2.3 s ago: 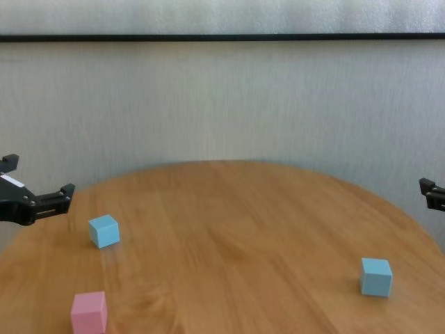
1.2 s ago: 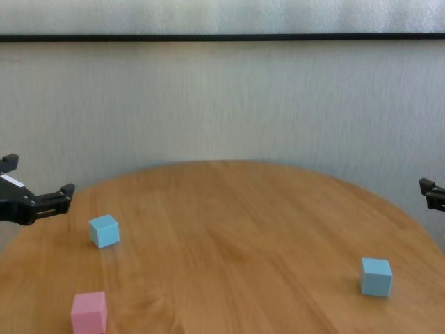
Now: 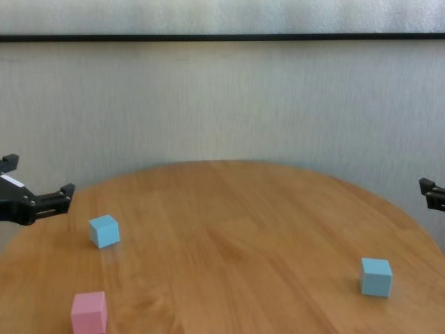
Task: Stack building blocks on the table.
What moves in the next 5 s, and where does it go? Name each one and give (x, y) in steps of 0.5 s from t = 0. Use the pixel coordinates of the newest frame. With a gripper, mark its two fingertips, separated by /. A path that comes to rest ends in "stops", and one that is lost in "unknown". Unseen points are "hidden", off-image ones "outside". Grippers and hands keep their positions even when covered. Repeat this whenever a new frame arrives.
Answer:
robot's left gripper: (28, 159)/(78, 187) (42, 188)/(85, 215) (60, 219)/(94, 249) (82, 242)/(107, 283) (99, 258)/(119, 303) (107, 266)/(125, 312) (107, 272)/(125, 318) (103, 282)/(121, 327) (100, 287)/(118, 330) (102, 289)/(118, 328) (106, 294)/(117, 320)

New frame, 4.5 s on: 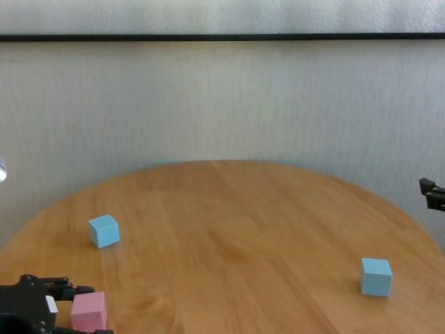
pink cube: (89, 313) (92, 318) (93, 318) (119, 296) (169, 273) (212, 285) (229, 296) (231, 298) (230, 306) stops
robot's left gripper: (102, 289)/(118, 328) (106, 294)/(117, 320) (107, 294)/(115, 312) (129, 272)/(138, 288) (181, 249)/(190, 266) (225, 259)/(234, 277) (242, 272)/(252, 290) (243, 274)/(253, 293) (241, 269)/(255, 296) (235, 249)/(258, 289) (192, 187)/(226, 221)

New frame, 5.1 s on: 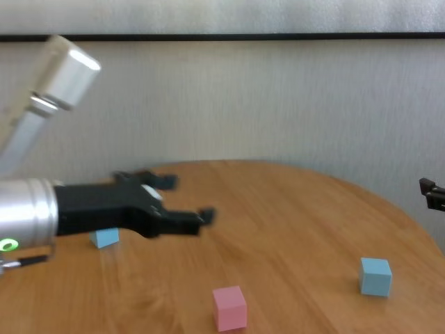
robot's left gripper: (175, 174)/(212, 205) (89, 142)/(137, 163) (77, 141)/(126, 161) (81, 142)/(130, 163) stops
robot's right gripper: (419, 182)/outside (419, 182)/outside (411, 195)/outside (397, 227)/(444, 208) (379, 246)/(429, 231) (362, 263)/(414, 250) (356, 271)/(409, 260) (354, 273)/(409, 263) (347, 269)/(402, 262) (344, 272)/(400, 266) (343, 273)/(399, 268)

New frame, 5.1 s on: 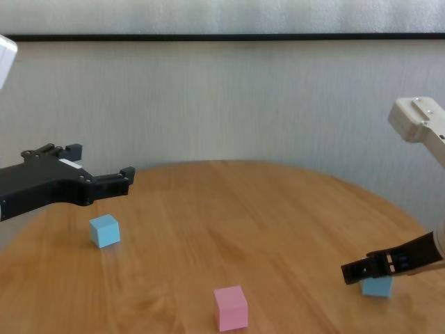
light blue cube: (376, 277) (376, 277) (376, 277) (378, 276) (376, 274) (359, 259) (323, 216) (296, 235) (269, 255) (255, 263) (245, 269)
robot's right gripper: (343, 273)/(399, 268) (343, 271)/(398, 267) (347, 271)/(393, 267) (356, 270)/(384, 268) (357, 268)/(378, 267) (339, 243)/(357, 238) (306, 222)/(319, 213) (274, 236)/(283, 223) (258, 264)/(263, 246) (242, 275)/(247, 256) (229, 279)/(234, 261)

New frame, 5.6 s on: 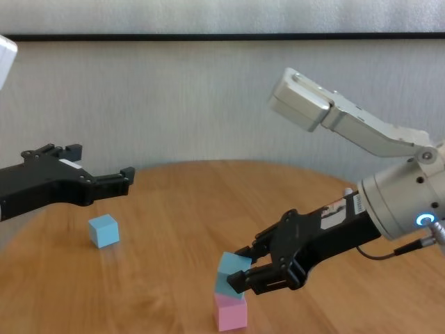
light blue cube: (233, 276) (234, 280) (234, 281) (233, 282) (232, 282) (231, 283) stops
robot's left gripper: (83, 142)/(131, 163) (83, 142)/(131, 163) (83, 142)/(131, 163) (83, 142)/(131, 163) (83, 142)/(131, 163) (83, 142)/(131, 163) (83, 142)/(132, 163) (83, 142)/(132, 163) (83, 142)/(132, 163) (87, 143)/(134, 165) (79, 148)/(123, 173)
robot's right gripper: (225, 283)/(230, 266) (225, 286)/(231, 269) (226, 289)/(231, 271) (223, 288)/(229, 272) (223, 289)/(230, 272) (221, 293)/(230, 269) (216, 287)/(233, 250) (227, 202)/(259, 169) (275, 136)/(319, 113) stops

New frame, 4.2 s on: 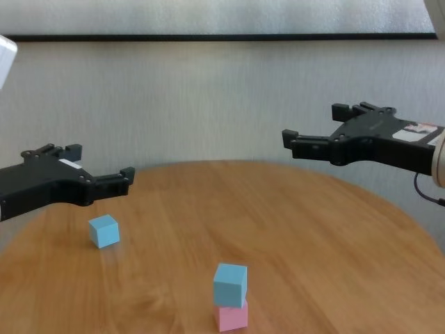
robot's left gripper: (84, 143)/(132, 164) (86, 144)/(132, 167) (78, 150)/(119, 174) (94, 157)/(131, 177) (100, 175)/(134, 194) (85, 193)/(117, 214) (86, 200)/(116, 221) (96, 202)/(125, 224) (97, 207)/(126, 229) (94, 210)/(123, 231) (93, 211)/(122, 231)

